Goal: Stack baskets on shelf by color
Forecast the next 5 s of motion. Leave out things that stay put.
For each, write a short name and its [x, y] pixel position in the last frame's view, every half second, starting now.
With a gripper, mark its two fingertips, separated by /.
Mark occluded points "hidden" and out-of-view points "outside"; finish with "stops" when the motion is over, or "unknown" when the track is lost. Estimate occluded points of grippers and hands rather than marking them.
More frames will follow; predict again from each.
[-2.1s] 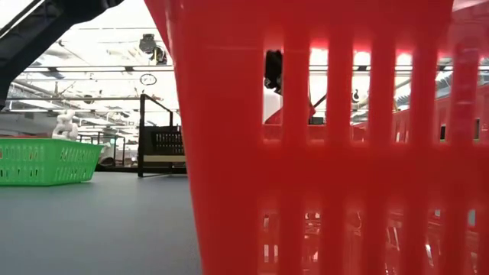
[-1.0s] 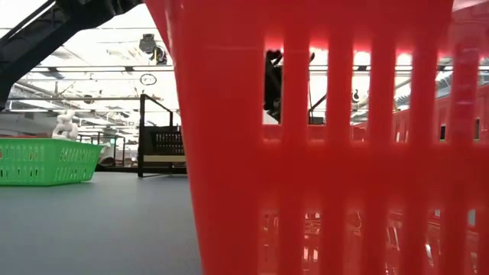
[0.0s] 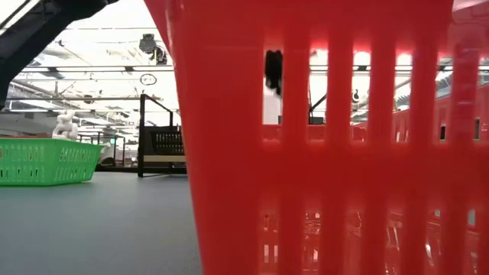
black plastic basket: hidden hidden hidden hidden hidden hidden [248, 95] hidden [183, 108] [181, 115] [177, 126]
left gripper: [290, 107]/[298, 103] [266, 93]/[275, 89] [243, 78]/[252, 74] [225, 88]/[236, 84] [213, 113]/[224, 108] [202, 136]/[212, 131] [225, 92]/[230, 88] [202, 82]/[207, 79] [184, 104]/[189, 101] [175, 114]/[180, 111] [171, 116]/[176, 113]

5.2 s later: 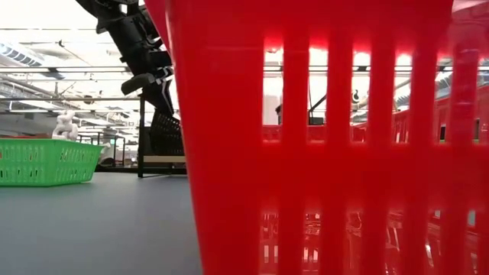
green plastic basket: [44, 161] [44, 161] [44, 161] [44, 161] [44, 161] [42, 161] [37, 156] [42, 154] [55, 162] [57, 163] hidden
black plastic basket: [176, 130] [173, 134] [170, 137] stops
left gripper: [170, 117]/[174, 114] [178, 112]/[185, 109] [187, 108]/[195, 104] [189, 103]/[198, 99] [158, 110]/[167, 106] [99, 139]/[107, 136] [86, 151]/[94, 148] [86, 153]/[93, 150] [91, 151]/[97, 149] [104, 141]/[109, 138] [163, 101]/[168, 98]

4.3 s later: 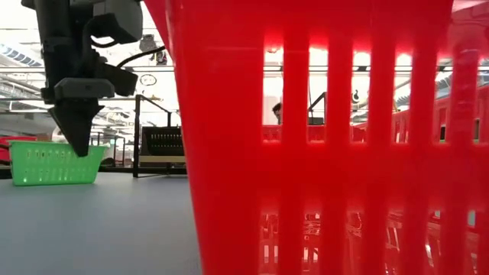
left gripper: [81, 157]/[86, 154] [140, 117]/[144, 114] [198, 77]/[203, 74] [214, 94]/[219, 90] [216, 108]/[220, 105] [216, 113]/[221, 110] [218, 128]/[222, 125] [217, 131]/[222, 128] stops

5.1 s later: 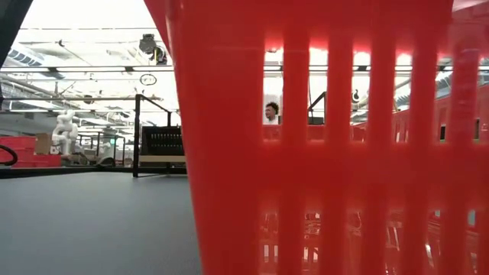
red plastic basket: [359, 141] [359, 141] [359, 141] [359, 141] [359, 141] [359, 141] [355, 141] [345, 141] [334, 141] [309, 141] [279, 141]
left gripper: [214, 130]/[225, 126] [217, 108]/[228, 104] [236, 91]/[248, 87] [258, 76]/[272, 71] [277, 72]/[295, 65] [287, 78]/[307, 67] [284, 79]/[309, 65] [278, 80]/[316, 76] [272, 82]/[323, 86] [220, 81]/[269, 75] [155, 78]/[200, 59]

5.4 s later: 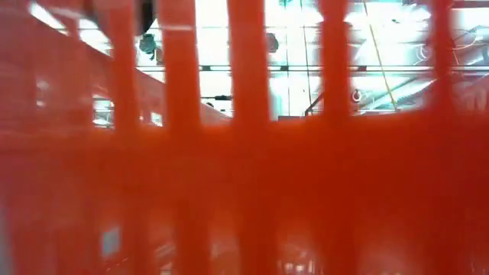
red plastic basket: [256, 141] [313, 153] [309, 151] [283, 127] [268, 72] [263, 72] [270, 92] [276, 102] [274, 118] [274, 123] [276, 136]
left gripper: [103, 76]/[145, 46] [189, 112]/[211, 90] [216, 89]/[258, 82] [236, 158]/[247, 137] [251, 85]/[258, 76] [261, 77]/[265, 74] [269, 96]/[273, 93] [276, 105]/[280, 103] [275, 118]/[278, 116] [274, 123]/[278, 119] [273, 108]/[278, 105]

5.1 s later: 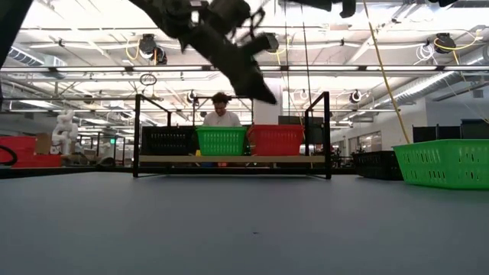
left gripper: [273, 105]/[277, 101] [278, 78]/[283, 74] [298, 85]/[302, 82] [317, 93]/[322, 89] [319, 92]/[324, 89] [341, 77]/[345, 73] [363, 83]/[367, 78] [379, 109]/[383, 103] [439, 115]/[441, 108] [442, 134]/[431, 132] [428, 122]/[424, 118]
right gripper: outside outside outside [295, 10]/[298, 6] [298, 21]/[302, 18] outside outside outside outside outside outside

